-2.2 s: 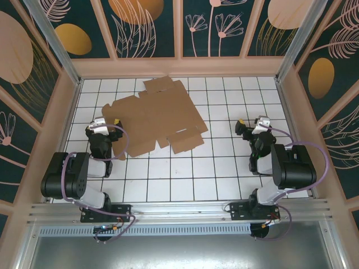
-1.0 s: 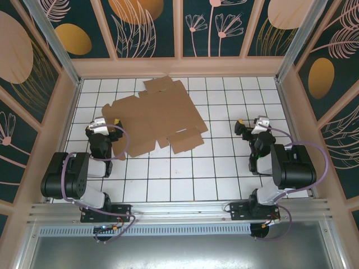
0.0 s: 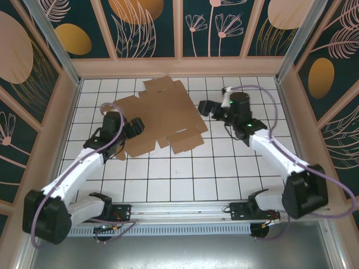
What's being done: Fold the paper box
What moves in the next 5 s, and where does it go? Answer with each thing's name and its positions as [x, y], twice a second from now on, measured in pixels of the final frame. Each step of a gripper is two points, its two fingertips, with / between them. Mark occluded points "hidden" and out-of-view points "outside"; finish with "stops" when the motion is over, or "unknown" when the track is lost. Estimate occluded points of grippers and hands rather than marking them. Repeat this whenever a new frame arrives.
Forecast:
brown cardboard box blank: [154, 117] [154, 117] [153, 117] [152, 117] [151, 118] [152, 117] [154, 116] [157, 114] [159, 113] stops
robot's left gripper: [125, 128]/[139, 122] [150, 134]/[150, 134] [152, 136]/[152, 136] [153, 134]/[153, 134] [154, 136]/[154, 136] [155, 135]/[155, 135] [157, 134]/[157, 134] [151, 119]/[157, 119] [177, 141]/[183, 150] stops
robot's right gripper: [201, 104]/[217, 107] [194, 123]/[208, 126] [190, 133]/[202, 136] [191, 136]/[197, 140] [192, 132]/[199, 136] [185, 136]/[193, 138] [191, 138]/[192, 139] [193, 136]/[193, 136] [194, 136]/[194, 136] stops

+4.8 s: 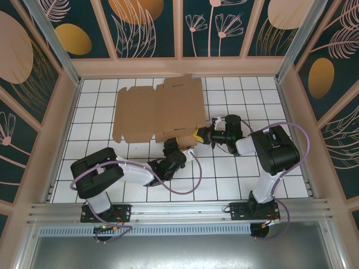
brown cardboard box blank: [161, 112] [161, 112] [161, 112] [161, 111] [163, 110] [175, 100] [233, 68] [217, 103] [194, 119] [194, 120] [195, 123]
robot's left gripper: [176, 139]/[181, 149] [176, 138]/[182, 149] [176, 142]/[181, 155] [176, 138]/[179, 143] [178, 142]/[178, 142] [181, 123]/[181, 124] [186, 90]/[187, 90] [160, 119]/[160, 118] [147, 129]/[153, 121] [145, 114]/[149, 111] [162, 123]/[163, 123]
robot's right gripper: [193, 134]/[194, 135] [194, 134]/[194, 134] [194, 134]/[194, 135] [194, 134]/[194, 135] [194, 130]/[195, 135] [216, 94]/[224, 102] [261, 63]/[274, 70] [224, 97]/[237, 103] [212, 123]/[225, 126] [212, 137]/[212, 137] [176, 150]/[177, 150]

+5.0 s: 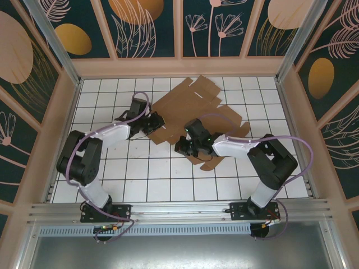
brown cardboard box blank: [195, 123] [194, 123] [185, 126] [176, 135] [172, 135] [173, 137] [174, 141] stops
robot's left gripper: [163, 123]/[163, 122] [183, 112]/[183, 112] [178, 118]/[178, 118] [168, 125]/[168, 125] [164, 123]/[164, 123] [165, 123]/[165, 123] [165, 126]/[166, 126] [171, 106]/[171, 106] [171, 115]/[171, 115] stops
robot's right gripper: [176, 149]/[177, 150] [216, 130]/[216, 130] [202, 144]/[202, 144] [183, 154]/[185, 154] [198, 120]/[200, 120] [189, 144]/[191, 144] [188, 149]/[193, 149] [196, 102]/[206, 105] [199, 93]/[209, 96] [196, 96]/[206, 98] [193, 97]/[200, 100]

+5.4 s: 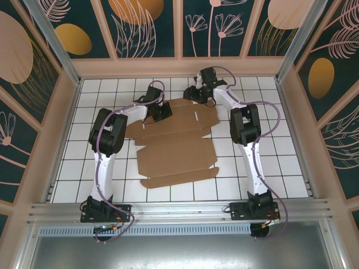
robot's left gripper: [170, 114]/[170, 114] [170, 114]/[170, 114] [173, 115]/[173, 115] [176, 115]/[176, 115] [165, 108]/[168, 107] [132, 93]/[140, 87] [137, 105]/[145, 99] [144, 104]/[151, 98] [151, 104]/[157, 99] [151, 103]/[158, 98] [159, 107]/[165, 103]
robot's right gripper: [185, 97]/[191, 100] [180, 98]/[187, 101] [188, 102]/[195, 104] [190, 113]/[190, 113] [191, 119]/[191, 119] stops

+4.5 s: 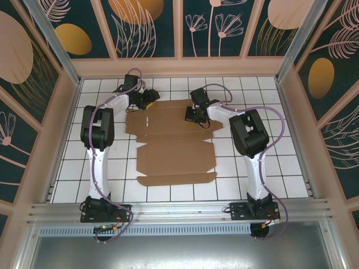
robot's left gripper: [151, 103]/[158, 98] [158, 105]/[164, 101] [163, 122]/[169, 118] stops
robot's right gripper: [189, 119]/[189, 119] [189, 118]/[189, 118] [189, 119]/[192, 119] [220, 112]/[231, 116] [216, 116]/[217, 117] [211, 115]/[211, 115] [200, 109]/[200, 110] [180, 116]/[190, 117] [178, 116]/[187, 119] [178, 115]/[187, 118] [205, 94]/[220, 98]

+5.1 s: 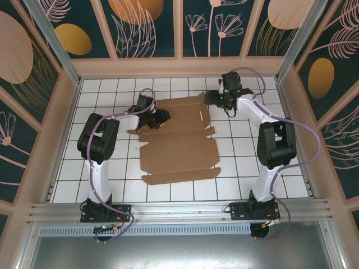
robot's left gripper: [164, 122]/[169, 118] [164, 122]/[169, 118] [164, 121]/[168, 118] [164, 121]/[168, 117] [164, 121]/[169, 117] [154, 111]/[162, 105] [117, 120]/[129, 111] [128, 122]/[137, 114] [132, 120]/[136, 114] [137, 121]/[141, 116] [144, 115]/[150, 108]
robot's right gripper: [207, 100]/[220, 103] [209, 106]/[210, 106] [205, 111]/[205, 111] [199, 100]/[207, 99] [188, 119]/[189, 119] [186, 119]/[186, 119] stops

